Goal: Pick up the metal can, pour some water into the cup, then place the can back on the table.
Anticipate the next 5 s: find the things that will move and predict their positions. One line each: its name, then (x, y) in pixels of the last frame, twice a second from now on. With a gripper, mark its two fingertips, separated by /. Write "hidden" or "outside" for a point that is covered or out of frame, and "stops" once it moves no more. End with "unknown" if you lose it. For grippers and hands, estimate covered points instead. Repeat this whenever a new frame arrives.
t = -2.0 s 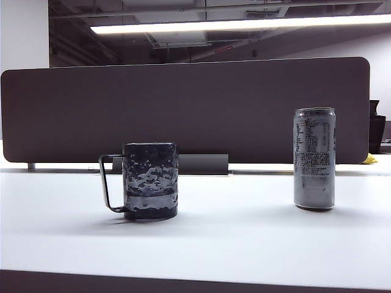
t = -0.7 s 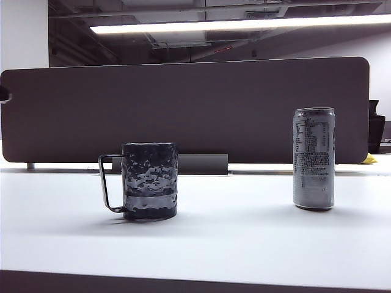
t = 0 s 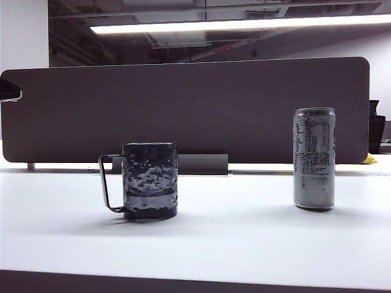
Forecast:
robot's right gripper: outside outside outside outside (324, 41)/(369, 54) (297, 87)/(342, 92) (284, 122)/(327, 126) (284, 133)/(326, 137) (285, 137)/(328, 141) (282, 143)/(325, 148) (284, 144)/(324, 150)

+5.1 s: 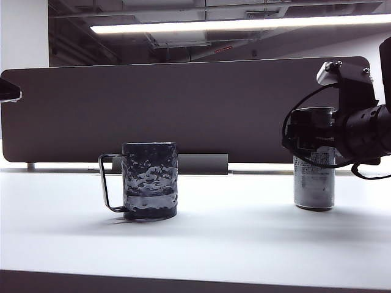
silver metal can: (314, 159) (316, 159) (316, 159) (311, 158) (283, 142) (239, 121) (209, 121) (200, 120) (197, 119) (195, 120) (198, 119)
robot's left gripper: (20, 93)/(20, 93) (20, 93)/(20, 93) (20, 93)/(20, 93) (19, 94)/(19, 94) (16, 95)/(16, 95) (1, 99)/(1, 99) outside outside outside outside outside
robot's right gripper: (284, 144)/(323, 150) (288, 145)/(319, 149) (292, 145)/(316, 149) (287, 145)/(310, 148) (263, 122)/(284, 127) (205, 109)/(224, 113) (176, 117)/(195, 113) (174, 124)/(190, 112) (170, 129)/(185, 113) (172, 134)/(183, 115) (175, 135)/(183, 113)

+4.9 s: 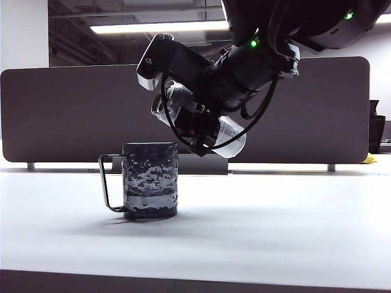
silver metal can: (199, 120) (197, 118) (194, 115) (191, 110) (190, 110) stops
robot's right gripper: (174, 135)/(184, 113) (176, 136)/(182, 112) (172, 132)/(177, 107) (171, 129)/(174, 104) (170, 129)/(172, 104) stops

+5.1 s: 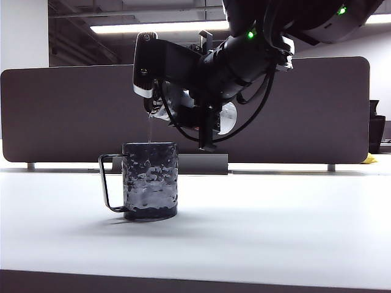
silver metal can: (189, 107) (189, 106) (193, 99) (201, 87) (217, 96) (238, 116) (261, 134) (291, 155) (313, 160) stops
robot's right gripper: (170, 126)/(172, 101) (169, 124)/(171, 99) (170, 118)/(177, 95) (174, 91)/(192, 75) (190, 86)/(213, 77) (214, 110)/(238, 106) (232, 124)/(258, 123) (262, 144)/(290, 143) (286, 146)/(315, 147) stops

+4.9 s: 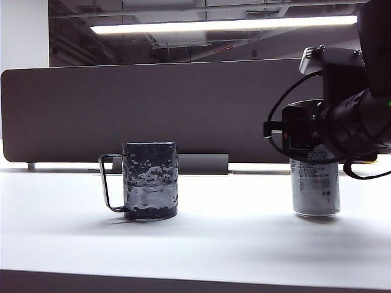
robot's right gripper: (285, 144)/(314, 146) (285, 143)/(314, 145) (284, 145)/(314, 148) (274, 140)/(316, 144) (280, 52)/(329, 57) outside outside outside outside outside outside

